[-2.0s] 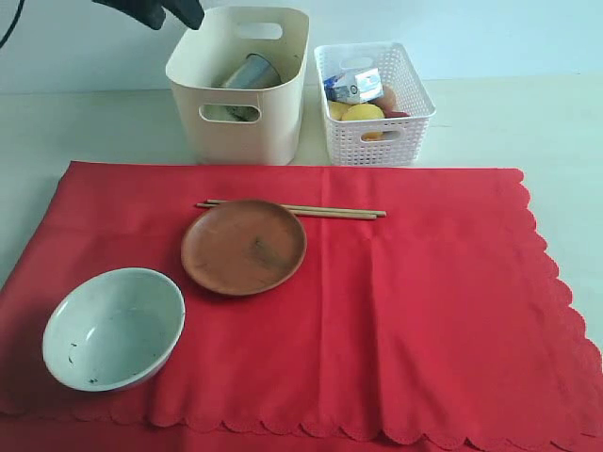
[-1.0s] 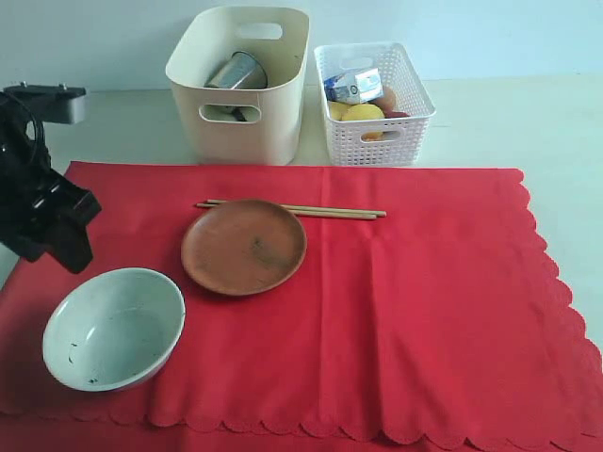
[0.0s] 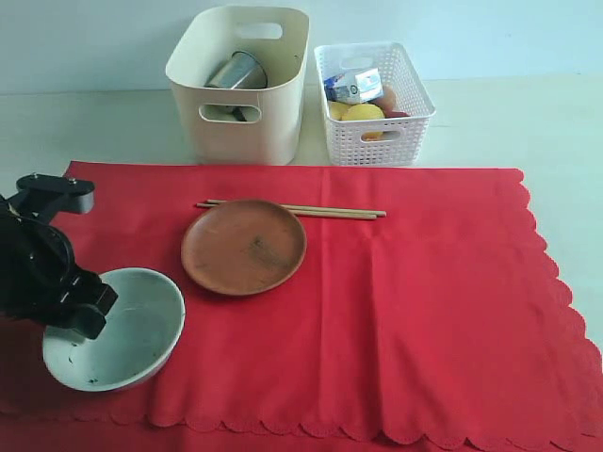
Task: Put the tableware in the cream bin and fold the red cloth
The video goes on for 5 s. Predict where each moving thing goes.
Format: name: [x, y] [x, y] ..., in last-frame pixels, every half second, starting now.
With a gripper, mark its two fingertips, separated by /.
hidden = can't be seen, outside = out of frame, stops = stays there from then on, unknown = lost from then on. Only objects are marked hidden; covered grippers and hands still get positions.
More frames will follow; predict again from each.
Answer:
pale green bowl: [114, 330] [126, 329] [128, 187] [152, 59] [203, 12] [229, 40] [230, 97] [229, 111] stops
robot's left gripper: [60, 320]/[103, 334] [98, 331]/[104, 333] [99, 215]/[104, 217] [113, 24]/[119, 25] [178, 3]/[182, 3] [204, 50]/[208, 50] [189, 38]/[227, 36] outside [165, 28]/[208, 25] [142, 152]/[186, 151] [136, 237]/[177, 229]

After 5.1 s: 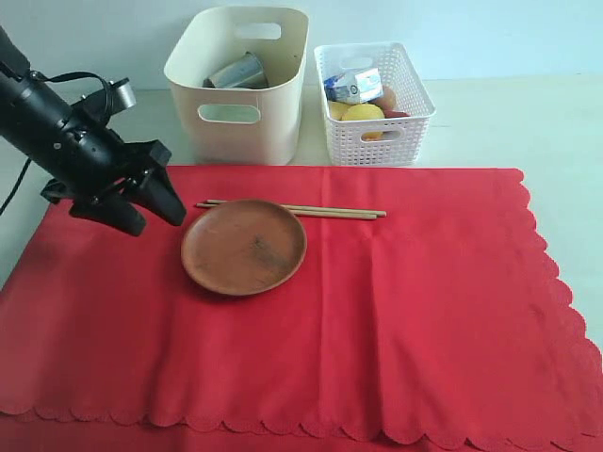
brown plate: [244, 248] [244, 248] [248, 247] [262, 241] [264, 190] [252, 78] [240, 5] [241, 33] [243, 86] [244, 97] [244, 97]
robot's left gripper: [146, 233]/[186, 223] [178, 258]/[214, 244] [198, 261]/[231, 241] [209, 251]/[214, 248] [206, 196]/[211, 193] [189, 75]/[194, 72] outside [187, 32]/[192, 30] [179, 43]/[204, 30] [173, 8]/outside [226, 43]/[249, 31]

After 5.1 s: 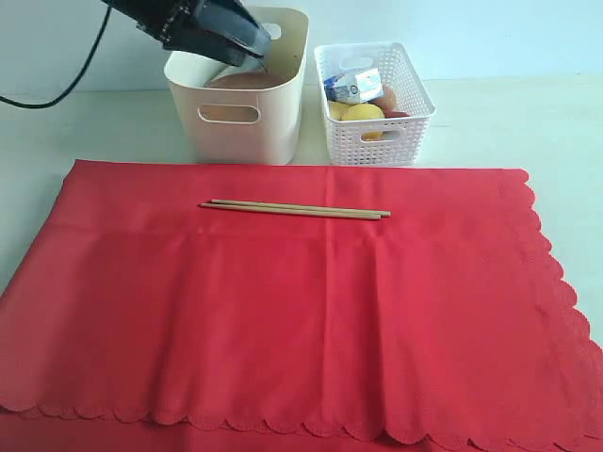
pair of wooden chopsticks: [295, 210] [295, 210] [295, 210] [295, 210] [295, 210] [295, 210] [295, 210] [289, 217] [283, 223] [275, 228] [274, 197]
red scalloped cloth: [299, 315] [299, 315] [299, 315] [299, 315] [299, 315] [299, 315] [299, 315] [294, 320] [289, 325] [285, 327] [283, 323]
robot's left gripper: [249, 57]/[272, 48] [326, 98]/[338, 128] [293, 160]/[300, 193] [281, 171]/[292, 199] [291, 185]/[299, 212] [292, 182]/[295, 212] [319, 167]/[320, 201] [329, 197]/[330, 230] [322, 208]/[329, 239] [297, 231]/[302, 243] [301, 202]/[305, 213]

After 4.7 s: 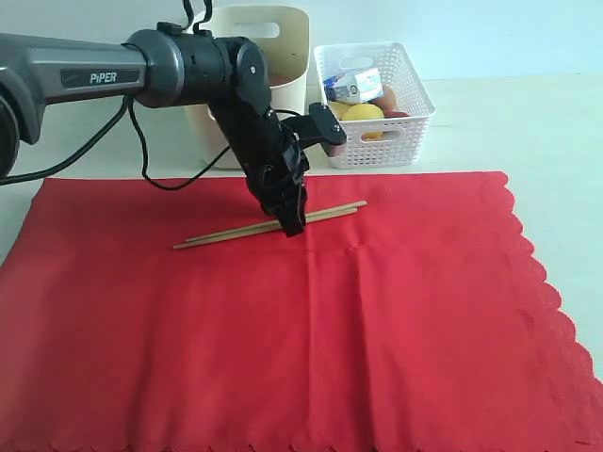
pair of wooden chopsticks: [270, 226] [276, 177] [281, 129] [259, 83] [219, 38] [167, 0] [187, 0] [217, 47] [238, 80] stops
robot's left gripper: [298, 223]/[302, 234] [303, 181]/[307, 191] [311, 122]/[317, 132] [311, 61]/[318, 73] [296, 52]/[303, 63] outside outside [212, 1]/outside outside [133, 6]/outside [39, 30]/[72, 21]

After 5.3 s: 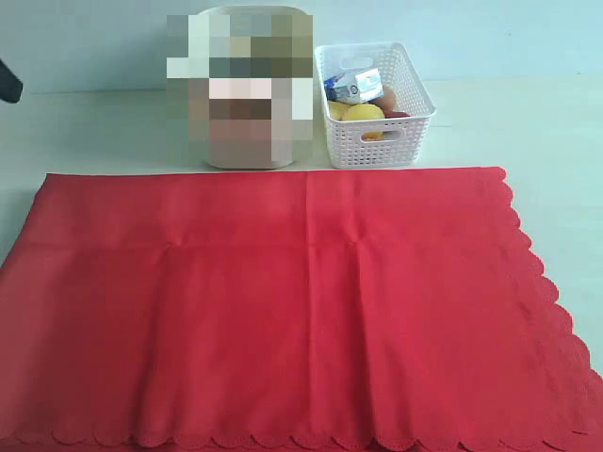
red scalloped cloth: [284, 319] [284, 319] [284, 319] [284, 319] [284, 319] [284, 319] [284, 319] [284, 319] [284, 317] [277, 319] [267, 319]
robot's left gripper: outside/[21, 92] outside outside/[19, 250] outside/[49, 265] outside/[35, 271] outside/[49, 287] [30, 310]/[66, 291] [51, 301]/[54, 300] [49, 288]/[51, 287] [24, 294]/[26, 293] [4, 285]/[6, 284]
robot's right gripper: outside outside outside outside outside outside outside outside outside [577, 194]/[578, 194] [480, 255]/[480, 255]

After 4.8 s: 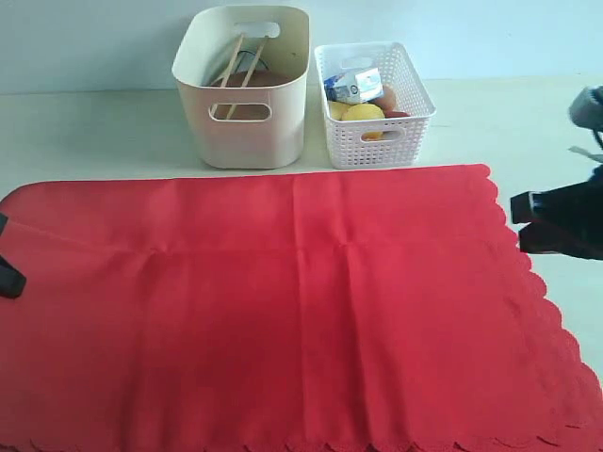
red scalloped cloth: [274, 320] [258, 317] [255, 316] [272, 313] [333, 311] [367, 312] [383, 315] stops
robot's left gripper: [19, 293]/[22, 292] outside outside [120, 193]/[123, 192] [286, 155]/[289, 153] [342, 190]/[345, 188] [389, 200]/[392, 197] [401, 202]/[442, 147] [371, 255]/[428, 267] [267, 165]/[324, 177] [265, 231]/[319, 235]
robot's right gripper: [518, 243]/[519, 243] [452, 272]/[452, 272] [436, 287]/[437, 287] [433, 287]/[433, 287] [432, 287]/[432, 287] [432, 287]/[432, 287] [484, 259]/[485, 259] [549, 222]/[549, 222] [550, 221]/[550, 221] [546, 218]/[546, 218] [537, 214]/[537, 214]

